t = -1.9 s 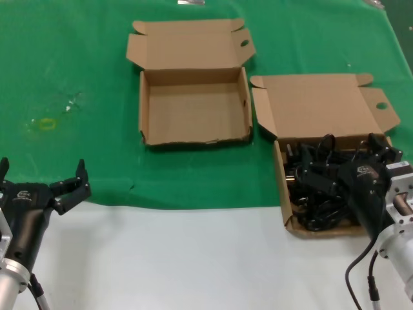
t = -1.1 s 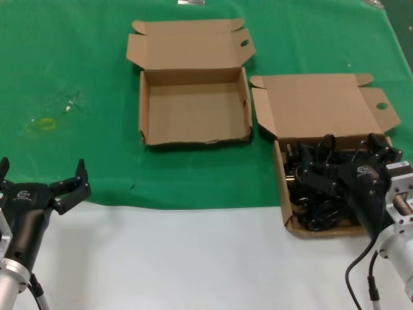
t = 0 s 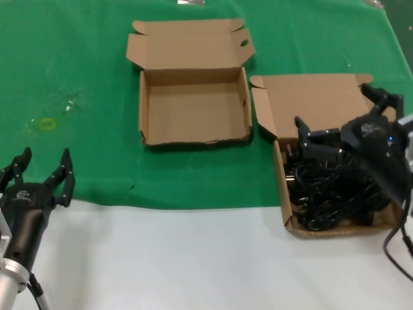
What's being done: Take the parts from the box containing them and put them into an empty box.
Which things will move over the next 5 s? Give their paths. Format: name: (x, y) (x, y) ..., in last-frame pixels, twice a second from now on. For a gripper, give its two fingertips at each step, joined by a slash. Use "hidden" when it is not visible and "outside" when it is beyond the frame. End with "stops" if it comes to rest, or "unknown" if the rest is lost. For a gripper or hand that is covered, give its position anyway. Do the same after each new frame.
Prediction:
bundled black power cable: (333, 168) (333, 168) (333, 168) (333, 168) (333, 168) (333, 168) (334, 166) (336, 164) (331, 150) (300, 122) (247, 104)
robot's left gripper: (22, 157)/(64, 156) (36, 154)/(52, 153) (42, 153)/(47, 153) stops
robot's right gripper: (299, 123)/(362, 91) (303, 163)/(338, 103) (342, 199)/(340, 132) (357, 194)/(338, 133) (349, 195)/(330, 137) (347, 200)/(331, 153) (342, 191)/(333, 166) (344, 175)/(340, 163) (341, 155)/(339, 145) (298, 128)/(297, 118) (242, 110)/(242, 101)

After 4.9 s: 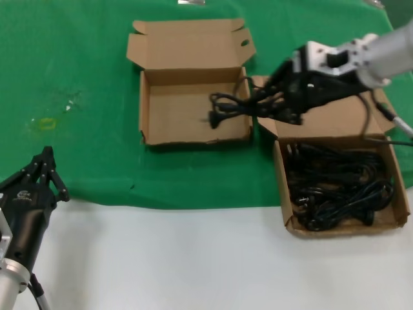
bundled black power cable: (253, 105) (223, 99) (207, 94) (202, 90) (200, 109) (199, 116) stops
robot's left gripper: (42, 153)/(47, 153) (42, 153)/(47, 153) (42, 153)/(47, 153) (42, 153)/(47, 153) (42, 153)/(47, 153) (42, 153)/(47, 153) (41, 153)/(48, 153) (31, 155)/(57, 154) (17, 159)/(68, 157) (5, 163)/(76, 161) (3, 164)/(78, 162)
robot's right gripper: (253, 112)/(252, 103) (215, 103)/(215, 94) (203, 99)/(204, 90) (198, 95)/(199, 87) (196, 96)/(198, 86) (196, 97)/(199, 78) (194, 108)/(201, 72) (168, 148)/(187, 99) (158, 165)/(191, 119) (180, 163)/(225, 128) (233, 156)/(286, 133)

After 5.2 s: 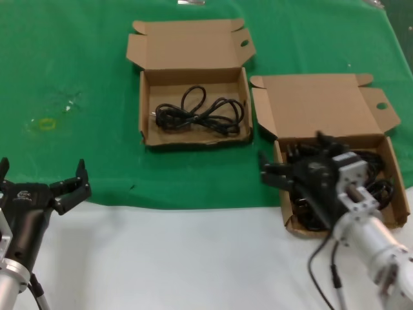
robot's right gripper: (261, 154)/(317, 136) (306, 151)/(369, 138) stops

